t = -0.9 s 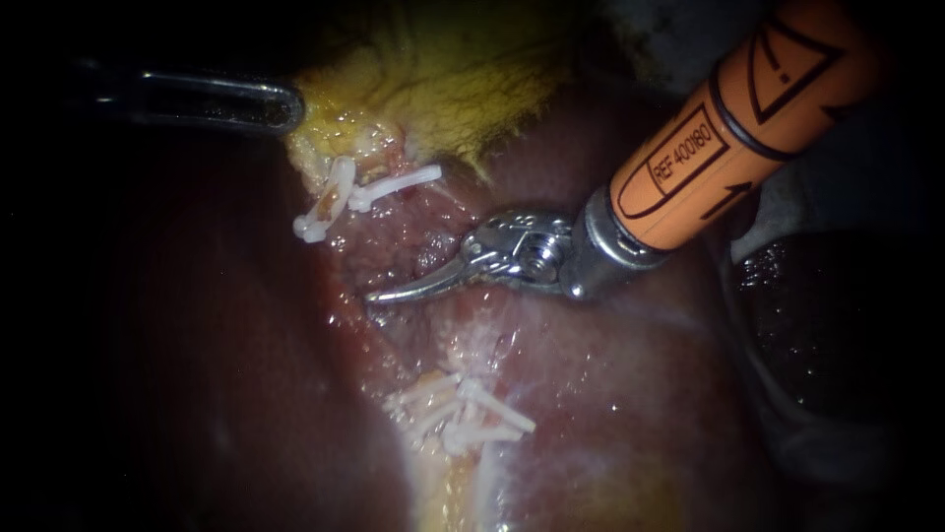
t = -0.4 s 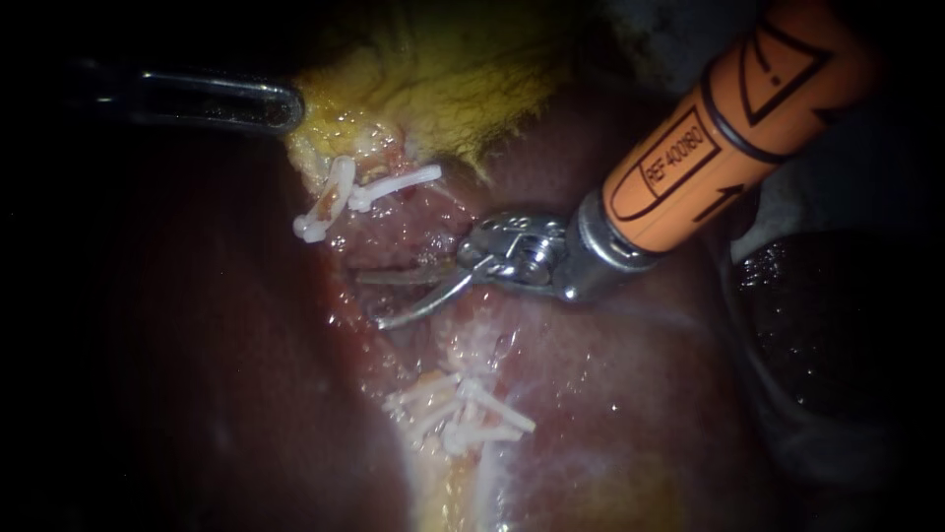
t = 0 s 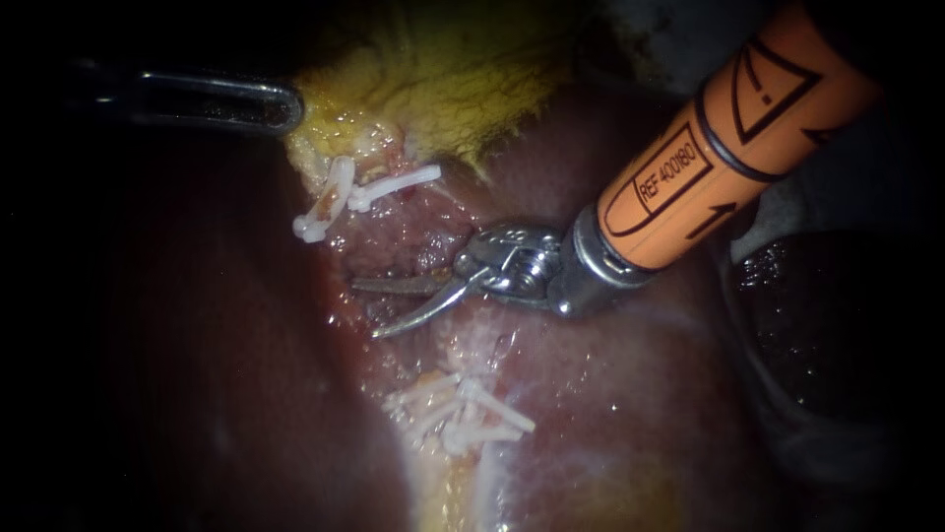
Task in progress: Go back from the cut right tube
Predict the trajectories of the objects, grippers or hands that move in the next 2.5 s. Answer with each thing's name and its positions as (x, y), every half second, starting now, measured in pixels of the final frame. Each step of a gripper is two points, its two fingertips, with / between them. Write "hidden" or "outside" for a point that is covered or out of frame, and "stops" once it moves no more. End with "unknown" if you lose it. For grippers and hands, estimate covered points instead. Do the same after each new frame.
yellow gallbladder with white clips: (425, 83) (425, 83) (425, 83) (429, 83) (449, 87) (470, 90)
left gripper: (303, 105)/(300, 115) (301, 105)/(298, 115) (301, 105)/(298, 115) (308, 107)/(305, 118) (344, 119)/(340, 131) (380, 132)/(375, 143)
right gripper (scissors): (351, 284)/(372, 335) (402, 287)/(405, 362) (520, 275)/(521, 366) (556, 259)/(562, 350) (562, 259)/(569, 352) (567, 260)/(576, 353)

